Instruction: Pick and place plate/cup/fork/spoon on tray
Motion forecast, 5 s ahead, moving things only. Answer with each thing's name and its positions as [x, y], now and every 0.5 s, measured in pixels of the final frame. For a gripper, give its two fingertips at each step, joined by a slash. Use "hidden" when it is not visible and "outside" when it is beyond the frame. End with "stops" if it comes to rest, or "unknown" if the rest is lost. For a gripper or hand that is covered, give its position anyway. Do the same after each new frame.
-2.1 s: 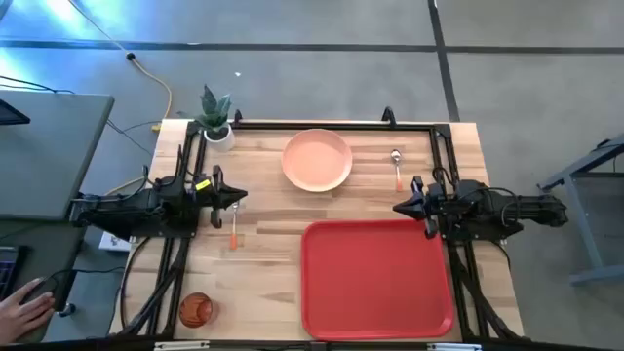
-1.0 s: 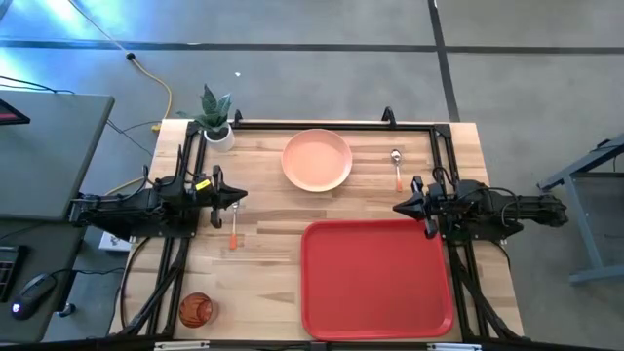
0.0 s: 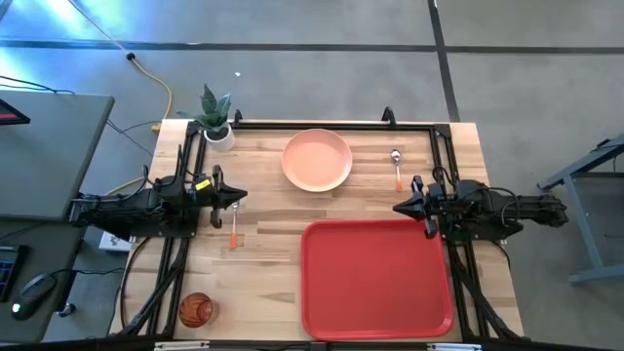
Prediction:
robot's left gripper: [248, 194]/[248, 194] [248, 194]/[248, 194] [248, 194]/[248, 194] [245, 185]/[245, 186] [238, 166]/[238, 166] [228, 147]/[228, 147] [244, 145]/[244, 145] [250, 131]/[252, 132] [267, 136]/[272, 139] [287, 144]/[295, 148] [287, 151]/[297, 156]
robot's right gripper: [393, 209]/[393, 209] [393, 209]/[393, 209] [393, 209]/[393, 209] [395, 207]/[395, 207] [406, 163]/[406, 163] [412, 144]/[412, 145] [381, 132]/[381, 132] [360, 147]/[366, 148] [353, 144]/[363, 144] [371, 148]/[383, 145] [375, 152]/[386, 149]

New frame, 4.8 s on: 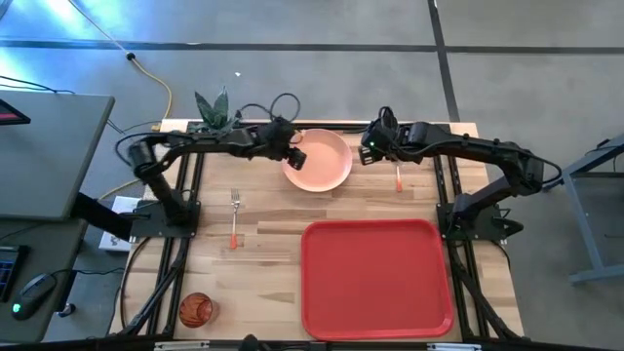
pink plate: [317, 160] [316, 160] [316, 160] [316, 161] [331, 180] [351, 204] [371, 227] [369, 263] [369, 280] stops
robot's left gripper: [290, 150]/[299, 155] [284, 149]/[293, 154] [278, 145]/[287, 150] [285, 155]/[290, 158] [297, 159]/[298, 159] [331, 167]/[331, 167] [348, 200]/[348, 200] [348, 236]/[348, 236] [345, 249]/[345, 249] [349, 245]/[352, 248] [361, 241]/[363, 246]
robot's right gripper: [375, 150]/[387, 147] [375, 155]/[386, 152] [376, 164]/[387, 161] [383, 172]/[394, 168] [389, 177]/[397, 173] [401, 159]/[407, 157] [407, 153]/[412, 152] [401, 158]/[403, 157] [385, 164]/[385, 164] [379, 165]/[380, 165] [379, 168]/[379, 168]

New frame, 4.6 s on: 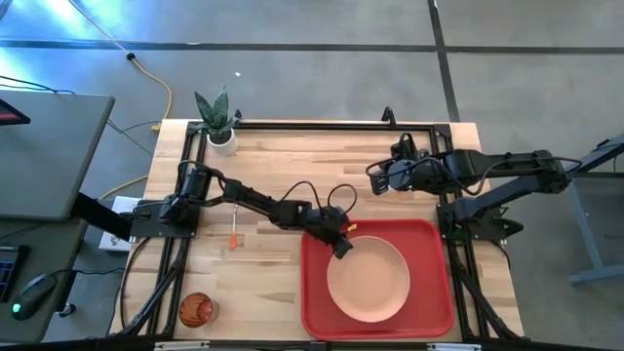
translucent red cup: [198, 310] [198, 310] [198, 310] [198, 310] [198, 310] [198, 310] [198, 310] [198, 310] [198, 310] [209, 300] [226, 284]
robot's left gripper: [350, 243]/[353, 247] [359, 238]/[361, 244] [337, 227]/[340, 232] [325, 204]/[328, 208] [282, 182]/[286, 186] [254, 226]/[257, 231] [235, 222]/[236, 228] [218, 250]/[217, 259] [200, 282]/[195, 296] [204, 285]/[200, 299] [204, 289]/[204, 291]
robot's right gripper: [380, 165]/[380, 165] [379, 168]/[379, 168] [381, 183]/[381, 182] [403, 163]/[403, 163] [392, 161]/[392, 161] [388, 153]/[389, 153] [380, 167]/[381, 167] [346, 180]/[347, 180] [319, 205]/[320, 205] [318, 203]/[322, 202] [326, 201]/[329, 200]

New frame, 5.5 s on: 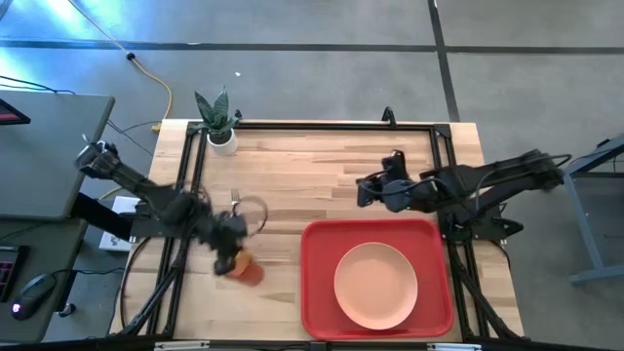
translucent red cup: [244, 268] [294, 237] [316, 227] [320, 229] stops
robot's left gripper: [242, 252]/[242, 252] [295, 217]/[295, 217] [317, 213]/[317, 214] [315, 221]/[316, 221] [315, 222]/[315, 223] [315, 222]/[318, 226] [322, 216]/[326, 222] [327, 195]/[332, 202] [322, 188]/[327, 195] [279, 166]/[284, 173] [233, 173]/[239, 178]
robot's right gripper: [358, 181]/[359, 181] [380, 184]/[381, 184] [407, 169]/[409, 169] [418, 165]/[419, 165] [418, 166]/[420, 166] [418, 167]/[419, 166] [419, 168]/[420, 167] [418, 166]/[419, 166] [409, 165]/[410, 165] [408, 163]/[410, 163] [404, 160]/[406, 160]

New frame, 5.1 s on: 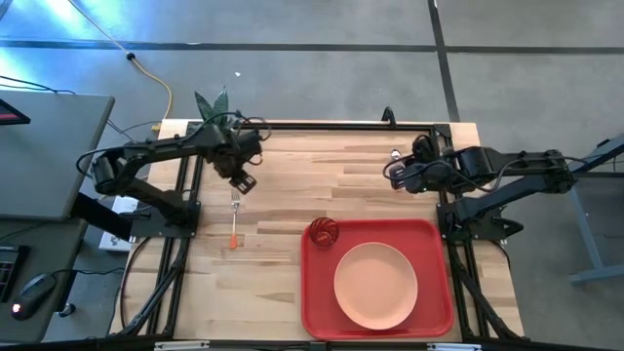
fork with orange handle: [234, 219] [234, 219] [234, 219] [234, 219] [234, 219] [235, 216] [269, 188] [301, 172] [324, 178] [331, 181] [333, 184]
robot's left gripper: [230, 176]/[236, 181] [235, 181]/[245, 186] [227, 191]/[237, 196] [232, 190]/[240, 195] [233, 192]/[237, 194] [238, 192]/[238, 192] [272, 152]/[272, 152] [293, 131]/[293, 131] [316, 144]/[316, 144] [325, 152]/[325, 152] [325, 151]/[325, 151]
robot's right gripper: [402, 160]/[403, 159] [389, 157]/[390, 156] [379, 166]/[381, 166] [375, 171]/[376, 170] [374, 170]/[375, 170] [376, 170]/[378, 170] [356, 173]/[357, 173] [332, 166]/[338, 161] [326, 169]/[330, 166] [332, 175]/[336, 173] [325, 177]/[329, 175]

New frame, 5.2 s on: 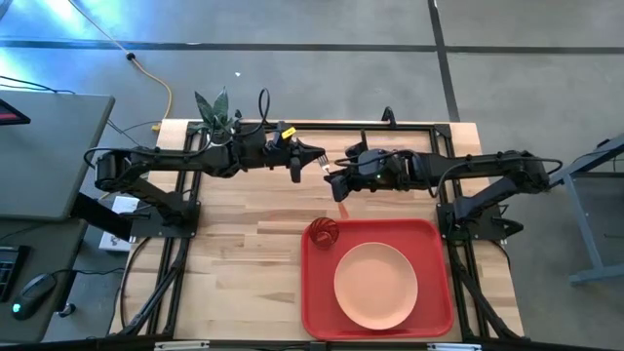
fork with orange handle: [333, 185] [333, 185] [352, 178] [379, 191] [402, 223] [421, 249] [425, 257] [429, 261] [429, 264] [427, 267] hidden
robot's left gripper: [325, 151]/[325, 151] [325, 151]/[325, 151] [318, 147]/[319, 149] [302, 134]/[304, 138] [295, 136]/[298, 139] [295, 138]/[297, 142] [294, 140]/[297, 143] [293, 138]/[297, 142] [292, 135]/[296, 138] [291, 133]/[295, 136] [292, 137]/[296, 141]
robot's right gripper: [326, 178]/[329, 176] [328, 178]/[328, 178] [341, 176]/[341, 176] [383, 179]/[383, 179] [414, 216]/[414, 216] [409, 249]/[409, 249] [420, 255]/[420, 255] [424, 257]/[424, 257] [420, 265]/[422, 265] [423, 267]/[427, 266] [425, 265]/[428, 265]

